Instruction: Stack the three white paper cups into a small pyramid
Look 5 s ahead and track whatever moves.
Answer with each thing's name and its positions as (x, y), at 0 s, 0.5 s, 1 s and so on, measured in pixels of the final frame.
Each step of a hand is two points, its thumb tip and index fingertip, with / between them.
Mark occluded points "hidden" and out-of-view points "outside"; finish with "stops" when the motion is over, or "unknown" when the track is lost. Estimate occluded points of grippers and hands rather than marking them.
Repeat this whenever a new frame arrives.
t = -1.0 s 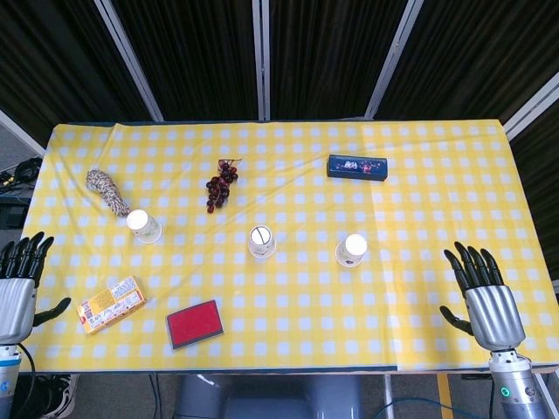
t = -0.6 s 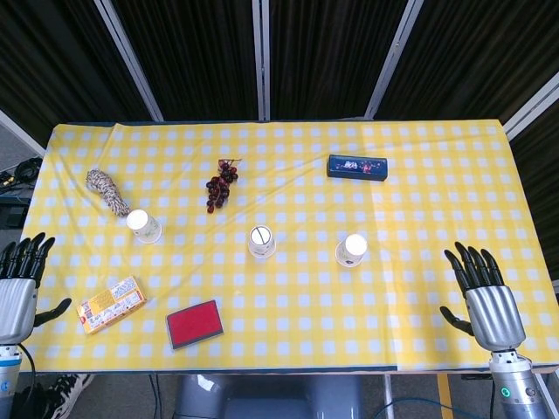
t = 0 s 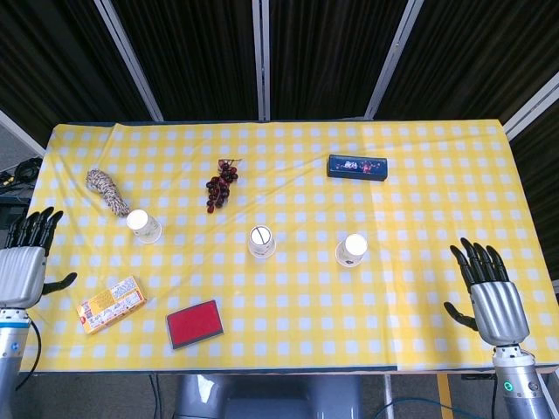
white paper cup: (144, 226) (144, 226) (144, 226) (144, 226) (153, 225) (191, 227) (226, 234) (237, 237) stops
left robot hand: (75, 274)/(62, 211) (100, 237)/(101, 192) (121, 232)/(125, 198) (130, 234)/(135, 205) (143, 233)/(148, 207) (180, 234)/(189, 209) (216, 240)/(227, 216) (227, 246)/(243, 203) (176, 244)/(184, 189) (100, 270)/(94, 209) (97, 271)/(89, 209)
right robot hand: (445, 304)/(451, 246) (448, 299)/(455, 242) (452, 297)/(460, 239) (452, 296)/(462, 239) (453, 296)/(463, 238) (456, 294)/(467, 237) (462, 292)/(476, 234) (465, 291)/(479, 233) (459, 289)/(472, 231) (414, 277)/(413, 222) (375, 268)/(368, 221)

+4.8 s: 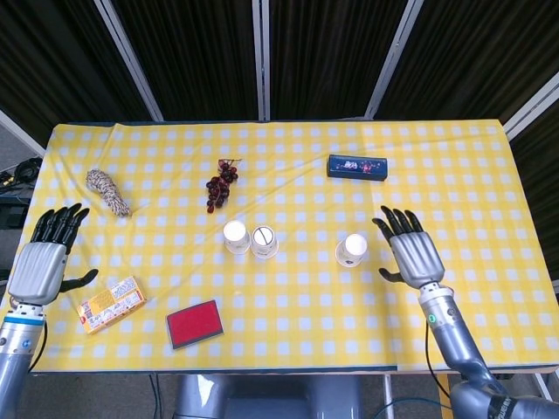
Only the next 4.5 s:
white paper cup: (351, 250) (351, 250) (350, 249) (333, 241) (290, 229) (257, 227) (249, 230) stops
left robot hand: (97, 271)/(88, 209) (98, 271)/(91, 209) (99, 270)/(91, 208) (97, 268)/(88, 206) (94, 266)/(83, 204) (91, 264)/(80, 202) stops
right robot hand: (380, 270)/(373, 219) (367, 265)/(360, 225) (358, 258)/(352, 229) (341, 248)/(333, 223) (300, 237)/(289, 210) (266, 233)/(253, 207) (256, 236)/(243, 210) (254, 238)/(241, 212) (262, 238)/(242, 197) (338, 237)/(327, 185)

